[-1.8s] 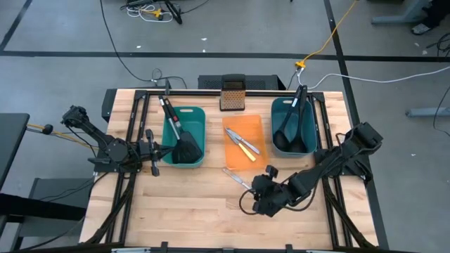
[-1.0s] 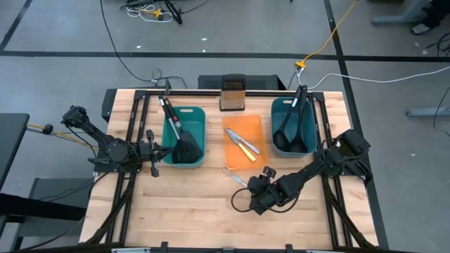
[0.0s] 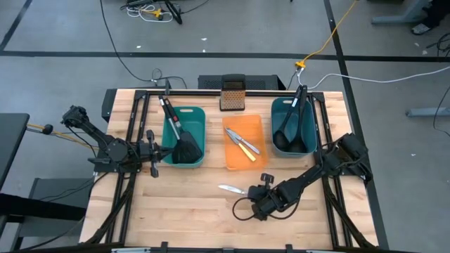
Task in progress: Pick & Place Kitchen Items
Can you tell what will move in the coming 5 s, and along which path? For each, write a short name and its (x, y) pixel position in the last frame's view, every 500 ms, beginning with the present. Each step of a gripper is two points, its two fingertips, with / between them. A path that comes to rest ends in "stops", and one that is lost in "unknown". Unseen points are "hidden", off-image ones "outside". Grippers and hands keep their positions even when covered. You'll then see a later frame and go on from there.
silver table knife: (242, 192) (240, 199) stops
robot's left gripper: (174, 149)/(175, 150) (178, 161)/(178, 162) (198, 185)/(198, 185) (219, 198)/(219, 198) stops
robot's right gripper: (255, 200)/(256, 197) (254, 207)/(254, 203) (252, 206)/(252, 203) (252, 206)/(252, 203) (252, 206)/(252, 202) (252, 206)/(252, 202) (251, 206)/(252, 201) (259, 212)/(259, 202) (260, 209)/(261, 199) (260, 205)/(260, 201) (261, 204)/(261, 200)

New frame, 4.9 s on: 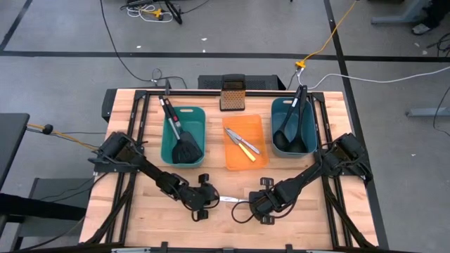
silver table knife: (238, 200) (238, 198) (237, 195) (236, 191) (239, 177) (260, 154) (286, 136) (285, 129) (259, 128) (247, 134) (242, 140)
robot's left gripper: (216, 197)/(216, 197) (219, 204)/(219, 204) (212, 197)/(212, 197) (185, 169)/(185, 169) (181, 155)/(181, 156) stops
robot's right gripper: (261, 204)/(262, 201) (260, 204)/(260, 200) (259, 199)/(259, 196) (257, 200)/(257, 196) (255, 185)/(256, 181) (271, 163)/(272, 158) (289, 144)/(289, 141) (289, 140)/(290, 137) (271, 149)/(273, 146) (258, 147)/(260, 145) (254, 153)/(256, 151)

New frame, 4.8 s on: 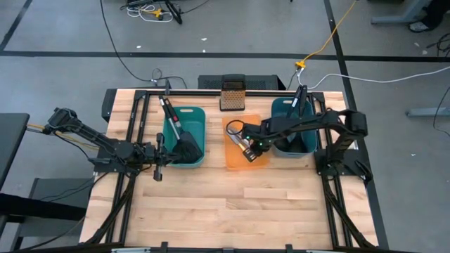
robot's left gripper: (181, 155)/(181, 156) (181, 155)/(181, 156) (181, 154)/(181, 155) (175, 150)/(175, 150) (176, 146)/(176, 146) (176, 148)/(176, 148) (176, 144)/(176, 146) stops
robot's right gripper: (255, 152)/(257, 150) (251, 154)/(255, 150) (242, 141)/(243, 134) (282, 140)/(282, 140) (288, 140)/(288, 140) stops

